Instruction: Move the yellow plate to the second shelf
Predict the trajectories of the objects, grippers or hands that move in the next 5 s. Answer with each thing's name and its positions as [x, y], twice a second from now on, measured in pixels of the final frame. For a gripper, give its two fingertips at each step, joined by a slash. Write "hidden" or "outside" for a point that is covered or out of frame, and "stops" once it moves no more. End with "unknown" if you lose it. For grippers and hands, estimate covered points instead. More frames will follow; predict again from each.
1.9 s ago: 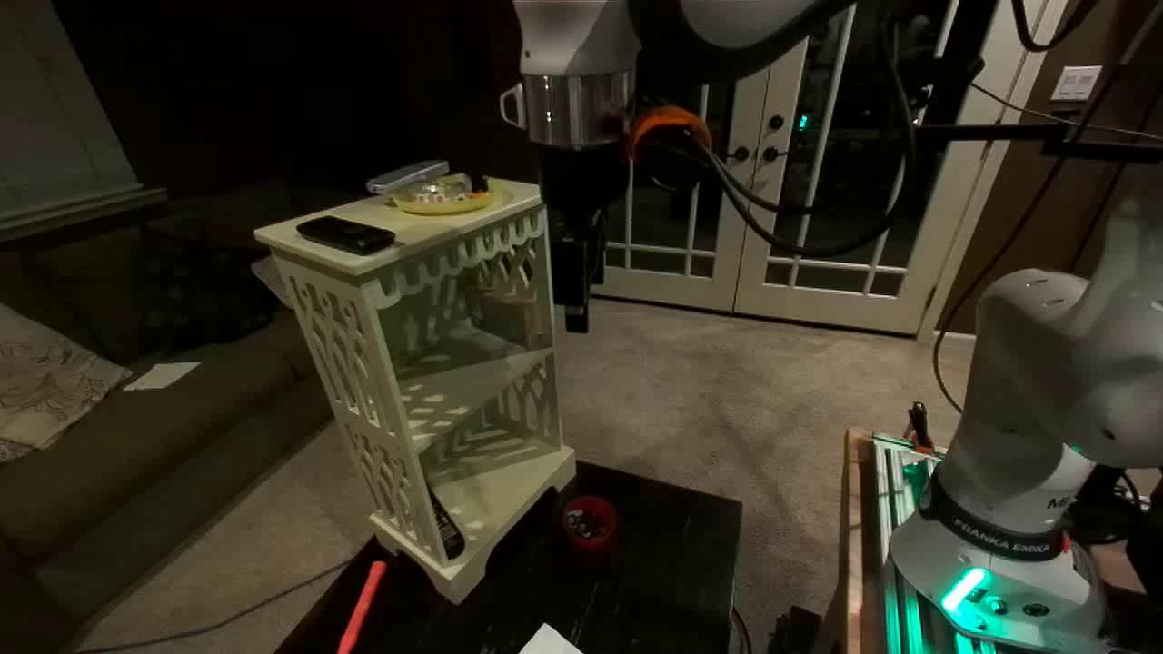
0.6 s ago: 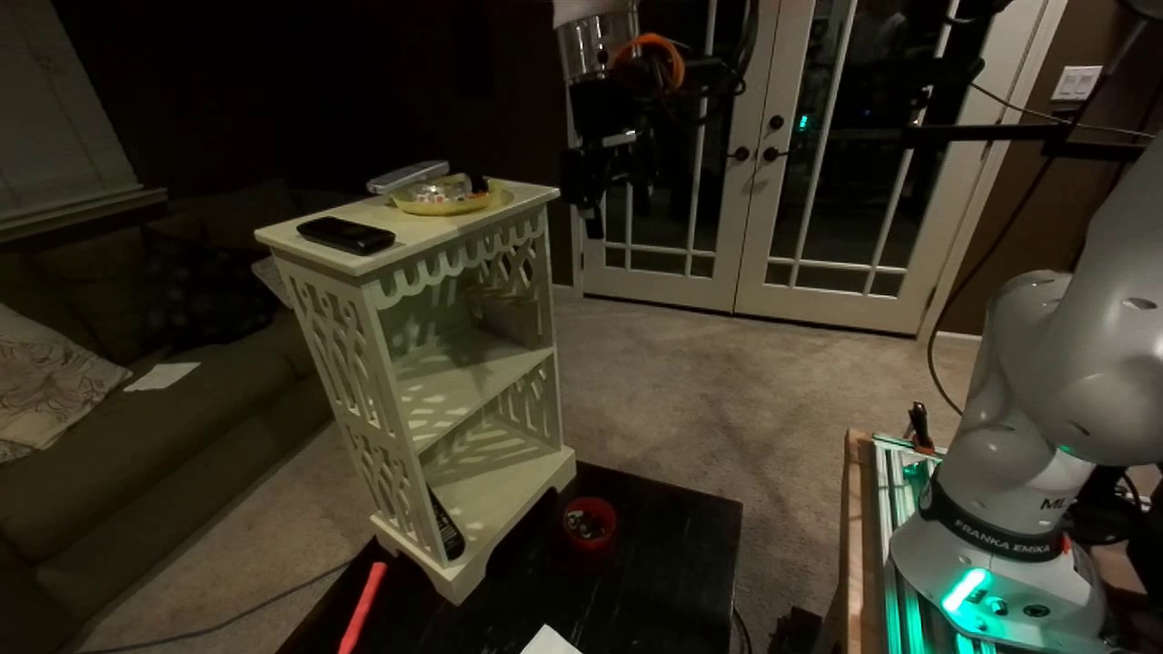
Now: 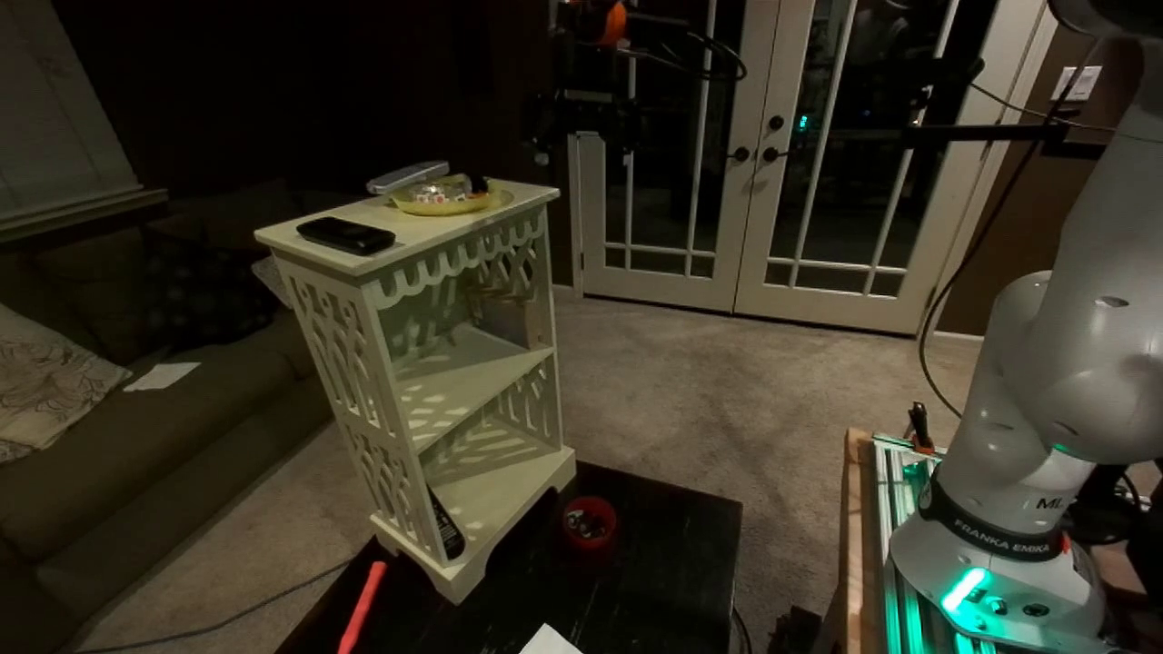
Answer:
gripper: [614, 185]/[553, 185] [606, 186]/[544, 185] [574, 175]/[515, 159] [525, 177]/[482, 154] [520, 172]/[485, 152] [504, 179]/[485, 170] [514, 184]/[489, 173] [509, 192]/[490, 185] [507, 197]/[492, 191] stops

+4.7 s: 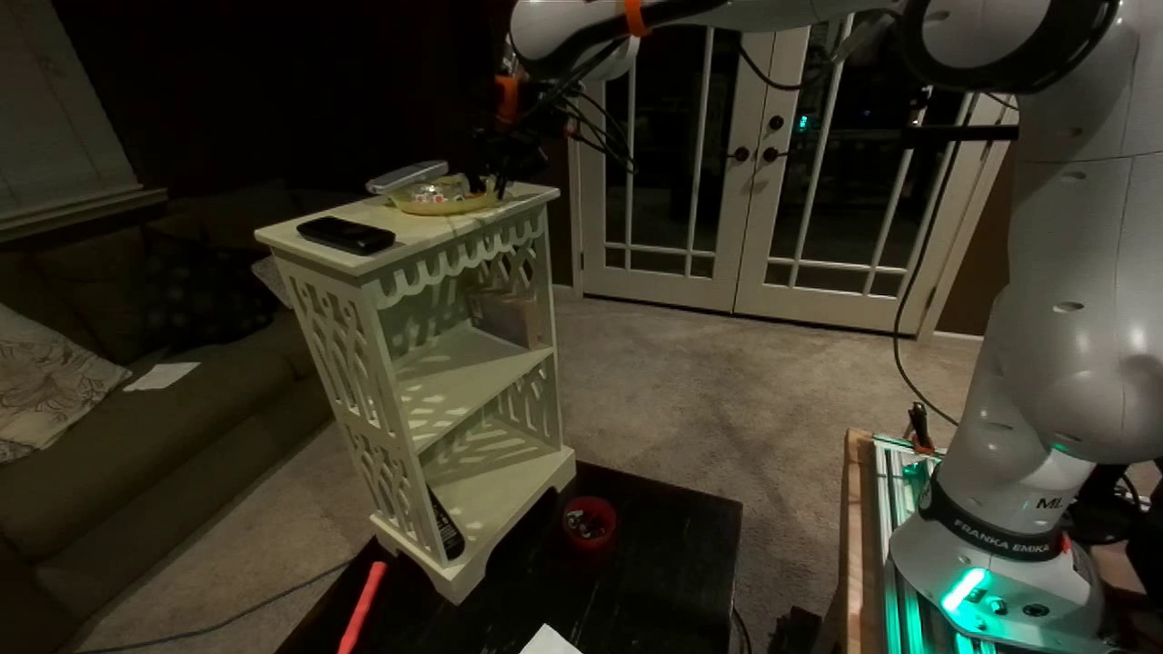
yellow plate: [445, 196] [442, 195] [438, 194] [434, 193] [436, 195] [449, 200] [453, 200] [463, 201] [475, 203] [499, 213] [532, 229]
silver remote control: [407, 176] [401, 175] [395, 173] [389, 171] [389, 174] [397, 183] [401, 182] [407, 183] [413, 185] [439, 200] [478, 225]
gripper: [500, 195]/[499, 194] [500, 195]/[498, 194] [490, 194]/[488, 193] [488, 194]/[486, 193] [490, 192]/[488, 192] [505, 195]/[504, 195] [510, 193]/[509, 193] [509, 188]/[507, 187] [518, 185]/[516, 185] [539, 198]/[538, 198] [560, 212]/[559, 211]

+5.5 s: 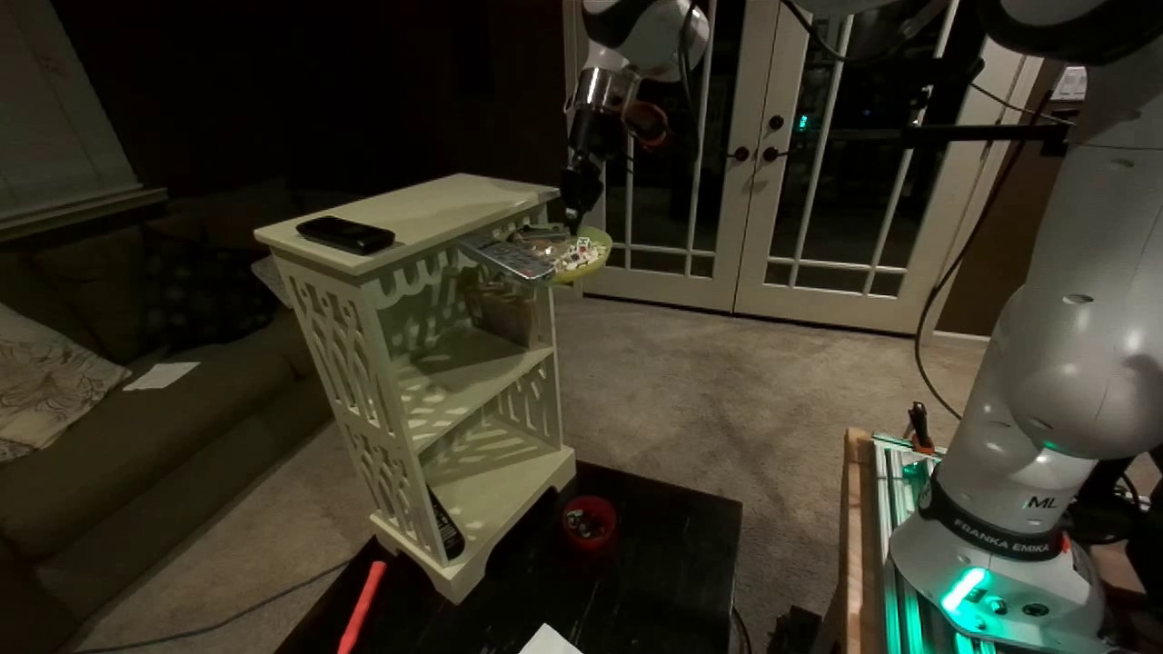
yellow plate: [554, 256] [554, 285] [536, 318] [519, 344] [514, 356] [509, 360] [495, 357] [479, 355] [468, 361] [460, 371] [455, 372]
silver remote control: [505, 258] [503, 292] [485, 323] [469, 340] [465, 347] [459, 349] [446, 344] [432, 340] [427, 342] stops
gripper: [572, 235]/[572, 235] [569, 263]/[568, 263] [553, 298]/[552, 298] [542, 321]/[541, 321] [543, 332]/[542, 332] [547, 338]/[546, 338] [539, 341]/[538, 341] [525, 342]/[523, 341] [521, 351]/[519, 350] [511, 358]/[509, 357] [500, 363]/[498, 362]

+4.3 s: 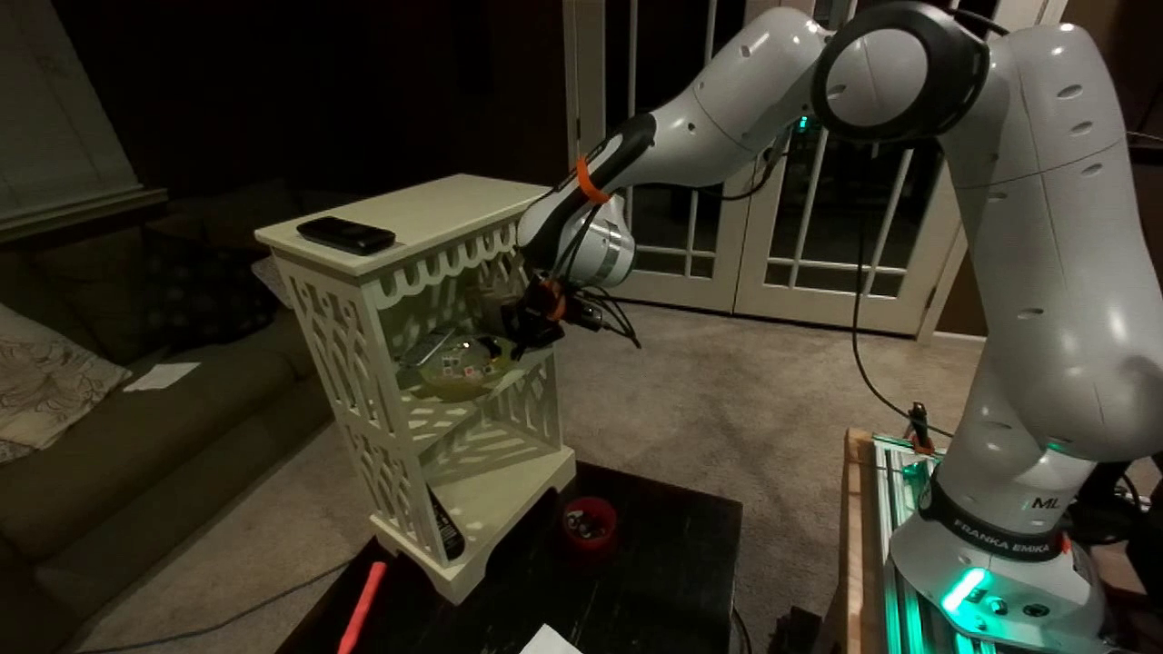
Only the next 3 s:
gripper: [515, 356]/[514, 356] [503, 361]/[501, 360] [499, 368]/[498, 367] [501, 368]/[496, 366] [512, 356]/[486, 347] [537, 330]/[498, 322] [573, 306]/[540, 305]

